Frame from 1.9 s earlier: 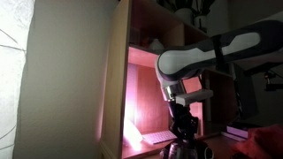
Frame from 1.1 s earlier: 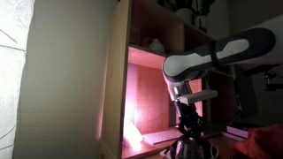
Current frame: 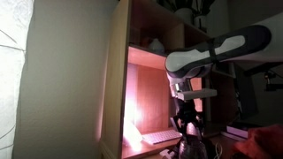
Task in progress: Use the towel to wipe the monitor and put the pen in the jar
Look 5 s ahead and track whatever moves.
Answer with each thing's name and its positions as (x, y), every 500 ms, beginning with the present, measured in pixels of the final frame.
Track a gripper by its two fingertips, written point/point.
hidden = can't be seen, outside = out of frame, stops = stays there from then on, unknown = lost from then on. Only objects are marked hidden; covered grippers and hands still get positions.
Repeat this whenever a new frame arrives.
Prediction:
gripper: (200, 141)/(188, 144) (191, 124)/(172, 127) (181, 119)/(162, 123) (172, 118)/(158, 125) (179, 116)/(174, 130) (182, 120)/(175, 133) (181, 117)/(168, 124) (191, 98)/(178, 100) (202, 104)/(188, 105) stops

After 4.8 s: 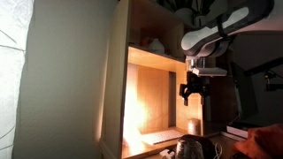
gripper: (202, 105)/(187, 106) (195, 101)/(181, 104) (183, 97)/(170, 103) (174, 100)/(164, 107) (167, 107)/(166, 116) (165, 113)/(170, 126) (161, 124)/(171, 138) (159, 128)/(171, 140) (159, 128)/(171, 140) (159, 132)/(171, 145) (152, 142)/(170, 156)

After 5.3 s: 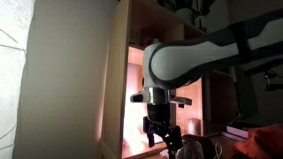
gripper: (152, 147)/outside (154, 154)/outside outside (144, 156)/outside (147, 154)/outside (148, 153)/outside outside outside outside outside outside

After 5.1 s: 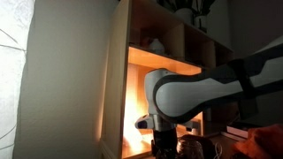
gripper: outside outside outside outside outside outside (149, 154)/(151, 156) (144, 141)/(146, 143) (137, 129)/(138, 132) stops

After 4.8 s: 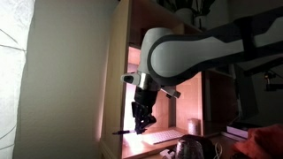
black pen: (129, 132) (129, 132) (132, 133) (138, 133) (144, 133) (148, 133) (154, 134) (161, 136) (163, 137) (162, 138) (160, 134)
gripper: (137, 131)/(138, 133) (137, 131)/(138, 133) (139, 133)/(141, 135) (146, 134)/(148, 136) (152, 135)/(153, 137) (154, 134)/(155, 136) (159, 133)/(161, 135) (169, 138)/(171, 140) (170, 138)/(171, 140) (169, 138)/(171, 140) (166, 134)/(167, 136)

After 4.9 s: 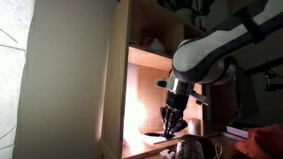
black pen: (159, 135) (163, 127) (167, 128) (171, 129) (173, 129) (173, 128) (173, 127) (174, 127) (176, 124) (181, 133) (185, 146)
gripper: (166, 136)/(168, 138) (169, 128)/(171, 130) (181, 130)/(183, 132) (181, 133)/(183, 135) (176, 133)/(178, 135) (177, 134)/(179, 135) (179, 135)/(181, 137) (179, 137)/(181, 139) (182, 133)/(183, 134) (183, 136)/(188, 141) (181, 131)/(194, 142)

